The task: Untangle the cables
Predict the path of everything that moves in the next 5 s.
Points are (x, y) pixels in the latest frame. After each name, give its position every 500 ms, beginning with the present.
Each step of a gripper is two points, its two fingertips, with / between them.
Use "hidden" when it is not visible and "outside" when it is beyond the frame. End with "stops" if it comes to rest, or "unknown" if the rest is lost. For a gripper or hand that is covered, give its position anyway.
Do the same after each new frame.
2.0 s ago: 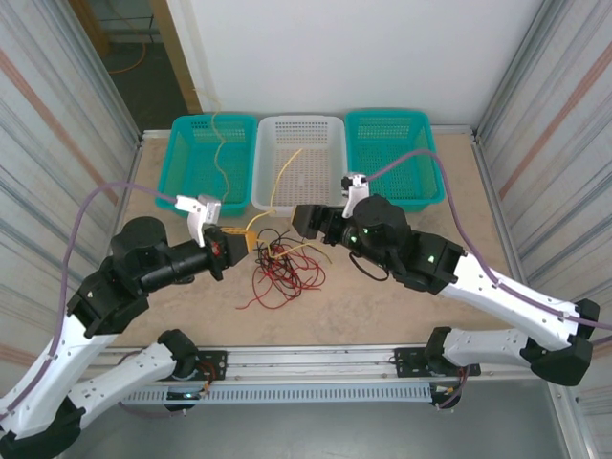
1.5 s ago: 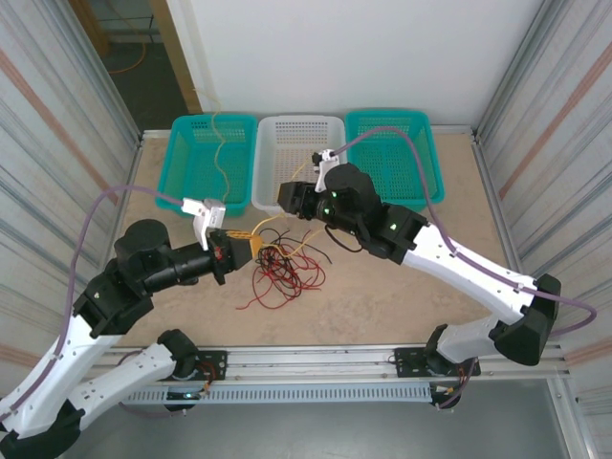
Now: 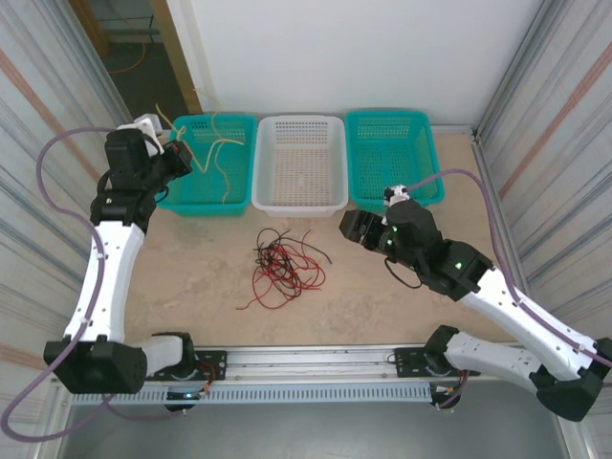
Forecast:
yellow cable: (198, 146) (200, 129) (205, 128) (209, 143) (208, 169) (208, 181) stops
red cable: (274, 281) (274, 281) (274, 281) (274, 281) (274, 281) (274, 281) (274, 280) (270, 275) (267, 266) (272, 256) (281, 249)
red cable: (289, 273) (289, 273) (289, 273) (289, 273) (289, 273) (289, 273) (289, 273) (289, 275) (292, 283) (304, 292) (309, 293)
red cable: (291, 263) (291, 263) (291, 263) (290, 263) (289, 263) (289, 263) (289, 263) (290, 266) (293, 274) (300, 281) (306, 280)
red cable: (295, 272) (295, 272) (295, 272) (295, 272) (295, 272) (295, 272) (295, 272) (296, 273) (300, 282) (304, 288) (309, 287)
black cable: (280, 253) (280, 253) (280, 253) (280, 253) (280, 253) (280, 253) (280, 254) (282, 258) (284, 272) (287, 279) (295, 275)
black cable: (278, 262) (278, 262) (278, 262) (278, 262) (278, 262) (278, 262) (279, 262) (281, 266) (284, 278) (287, 284) (295, 281)
black cable: (286, 266) (286, 266) (286, 266) (286, 266) (286, 266) (286, 266) (286, 266) (286, 270) (289, 281) (290, 288) (297, 286)
robot's left gripper: (186, 148)/(186, 148) (185, 121)/(185, 120) (195, 140)/(196, 140) (196, 147)/(210, 139) (171, 156)/(201, 141) (220, 256)/(245, 253) (227, 262)/(246, 256) (236, 255)/(250, 250) (259, 236)/(267, 236) (268, 232)/(271, 233) (264, 231)/(267, 232)
robot's right gripper: (344, 218)/(363, 224) (329, 228)/(349, 233) (329, 225)/(349, 229) (330, 232)/(351, 235) (314, 244)/(335, 245) (283, 269)/(301, 267) (269, 283)/(282, 280) (277, 280)/(278, 280) (271, 253)/(272, 252) (292, 229)/(292, 228) (298, 226)/(299, 226)

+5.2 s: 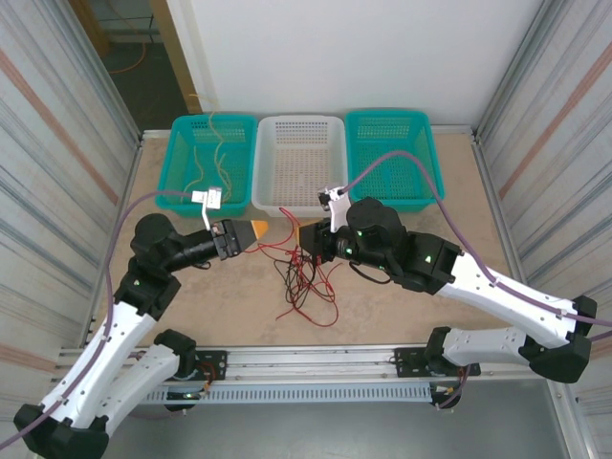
red cable: (285, 246) (288, 247) (288, 248) (287, 248) (295, 239) (293, 231) (291, 230) (291, 227) (269, 207) (254, 195) (259, 177)
red cable: (311, 294) (310, 294) (310, 294) (310, 294) (312, 294) (312, 292) (312, 292) (310, 295) (300, 288) (285, 284) (292, 273)
red cable: (309, 280) (308, 279) (307, 279) (308, 279) (311, 281) (314, 277) (315, 275) (312, 279) (301, 280) (283, 276) (292, 263)
red cable: (311, 287) (310, 287) (310, 287) (310, 287) (312, 287) (315, 284) (316, 283) (314, 286) (304, 287) (287, 284) (298, 273)
black cable: (298, 273) (296, 275) (296, 275) (297, 274) (305, 273) (312, 269) (313, 269) (311, 275) (297, 282) (287, 271) (304, 261)
robot's left gripper: (266, 226)/(268, 227) (274, 231)/(274, 233) (282, 246)/(282, 247) (248, 237)/(248, 237) (225, 230)/(242, 234) (274, 235)/(283, 252) (305, 236)/(309, 242) (300, 233)/(301, 233) (278, 197)/(279, 197) (260, 181)/(261, 182) (273, 177)/(273, 178)
robot's right gripper: (297, 230)/(298, 229) (291, 227)/(292, 227) (290, 224)/(290, 223) (296, 222)/(296, 221) (308, 206)/(309, 206) (298, 198)/(299, 198) (287, 200)/(287, 200) (291, 198)/(299, 196) (309, 241)/(335, 244) (328, 263)/(348, 267) (280, 249)/(310, 240)

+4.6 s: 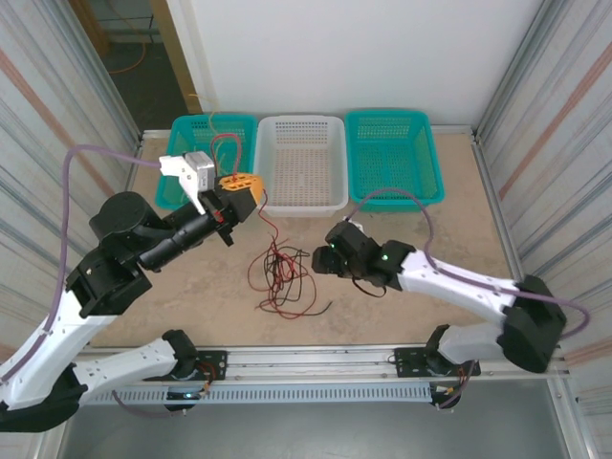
red cable: (251, 193) (261, 173) (267, 160) (267, 164) (278, 175) (289, 167) (335, 136) (385, 130) (388, 161) (385, 153) (385, 153)
red cable: (282, 284) (295, 270) (304, 260) stops
red cable: (279, 274) (295, 260) (306, 249) (307, 246) stops
red cable: (284, 283) (301, 271) (315, 261) (322, 257) (323, 255) (323, 253) stops
black cable: (286, 268) (308, 260) (325, 253) (328, 248) (330, 244) (331, 240) stops
black cable: (284, 275) (304, 267) (319, 260) (325, 255) (328, 252) (329, 248) stops
black cable: (291, 288) (300, 279) (309, 272) (314, 268) stops
robot's left gripper: (261, 180)/(262, 181) (274, 175)/(274, 176) (255, 155)/(255, 156) (256, 147)/(257, 147) (278, 164)/(278, 164) (278, 164)/(279, 163) (241, 186)/(263, 183) (258, 246)/(279, 244) (273, 259)/(295, 262) (274, 251)/(290, 253) (272, 251)/(287, 253)
robot's right gripper: (319, 260)/(344, 262) (280, 246)/(309, 239) (332, 261)/(345, 263) (320, 220)/(352, 216) (290, 196)/(317, 188) (283, 189)/(284, 189) (357, 114)/(358, 114) (400, 122)/(400, 122) (393, 136)/(412, 143) (331, 230)/(349, 230) (333, 234)/(349, 233)

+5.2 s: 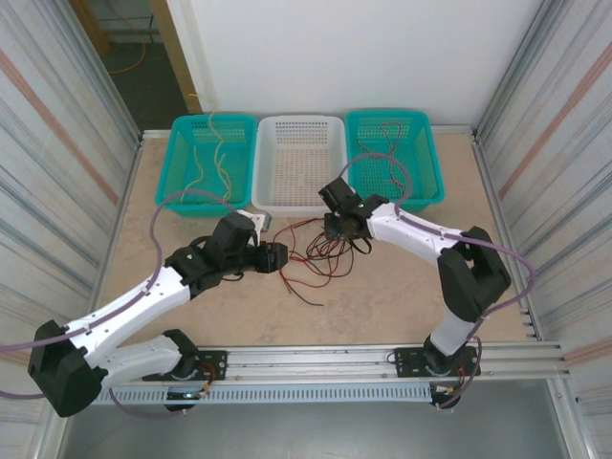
red cable: (307, 257) (307, 257) (306, 261) (300, 262) (297, 262) (297, 264) (297, 269) (297, 273) stops
red cable: (307, 243) (307, 243) (308, 244) (299, 244) (295, 245) (298, 248) (301, 254) (305, 260) stops
red cable: (322, 251) (322, 251) (319, 253) (308, 253) (303, 253) (305, 257) (307, 262) (309, 268) (312, 269) stops
black cable: (331, 238) (331, 240) (328, 240) (316, 235) (310, 232) (308, 219) (306, 198) (304, 177) (306, 173) (309, 174) (311, 174)
black cable: (329, 247) (329, 248) (324, 250) (311, 249) (306, 249) (306, 252) (305, 258) (305, 264) stops
black cable: (317, 265) (317, 265) (312, 266) (303, 265) (300, 264) (302, 267) (305, 272) (307, 277) (309, 278) stops
robot's left gripper: (272, 252)/(287, 253) (266, 246)/(280, 246) (262, 242)/(277, 242) (275, 211)/(289, 213) (286, 207)/(300, 213) (292, 192)/(299, 196) (292, 171)/(299, 176) (314, 222)/(328, 226) (290, 237)/(307, 240) (266, 254)/(284, 257) (289, 271)/(304, 275)
robot's right gripper: (332, 229)/(344, 228) (325, 231)/(337, 230) (332, 228)/(332, 228) (315, 206)/(316, 206) (304, 205)/(304, 205) (301, 204)/(301, 204) (311, 195)/(311, 195) (316, 151)/(317, 151) (334, 96)/(335, 96) (309, 123)/(321, 124) (309, 173)/(329, 173)

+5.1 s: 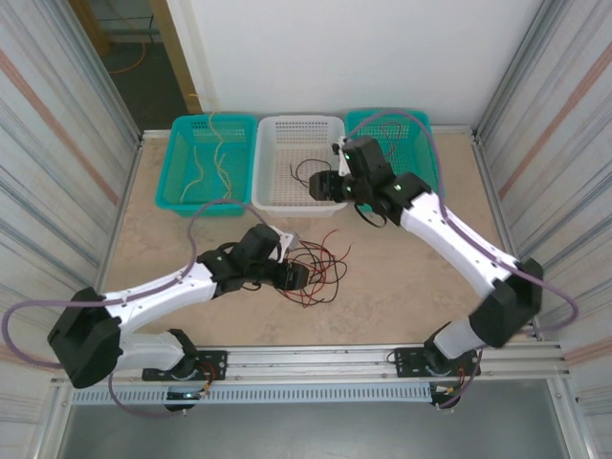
black cable: (308, 263) (308, 263) (308, 263) (309, 259) (307, 232) (314, 167) (297, 144) (293, 168) (293, 184) stops
robot's left gripper: (293, 272)/(307, 277) (299, 281)/(315, 278) (304, 285)/(317, 281) (312, 268)/(312, 268) (298, 223)/(298, 223) (285, 171)/(285, 171) (277, 129)/(278, 129) (265, 150)/(290, 146) (249, 226)/(270, 226) (266, 272)/(290, 272) (273, 279)/(297, 278)
robot's right gripper: (314, 184)/(335, 183) (336, 210)/(356, 210) (342, 212)/(361, 212) (337, 218)/(356, 219) (322, 233)/(345, 234) (329, 252)/(347, 255) (363, 242)/(382, 247) (349, 256)/(370, 258) (306, 275)/(328, 273) (304, 293)/(316, 292) (298, 274)/(299, 274)

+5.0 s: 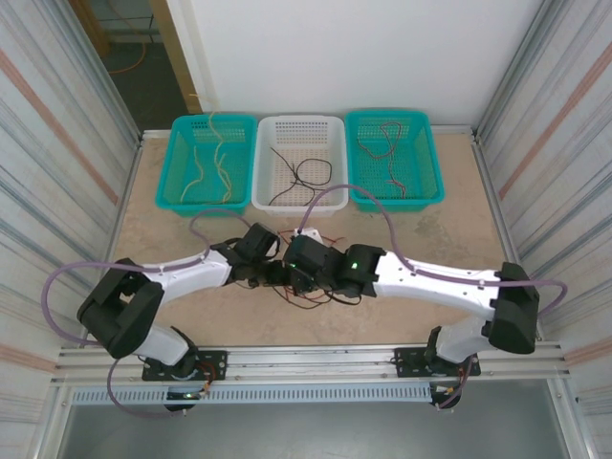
red cable: (300, 273) (345, 221) (390, 168) (411, 144) (397, 161) (391, 167) stops
red cable: (303, 249) (301, 250) (298, 252) (296, 253) (296, 253) (296, 253) (296, 253) (296, 253) (300, 248) (326, 209) (352, 169)
robot's left gripper: (273, 279)/(297, 278) (277, 277)/(298, 276) (278, 277)/(299, 275) (272, 256)/(294, 257) (263, 252)/(287, 254) (267, 255)/(287, 255) (237, 258)/(254, 253) (237, 266)/(253, 260) (271, 250)/(283, 248) (289, 235)/(299, 236) (260, 262)/(280, 256)
robot's right gripper: (298, 273)/(298, 273) (319, 244)/(320, 244) (400, 160)/(401, 160) (416, 123)/(421, 125) (377, 170)/(396, 173) (322, 267)/(338, 264) (268, 270)/(282, 264) (282, 270)/(282, 270) (287, 259)/(287, 258) (296, 246)/(296, 246) (337, 190)/(337, 189)

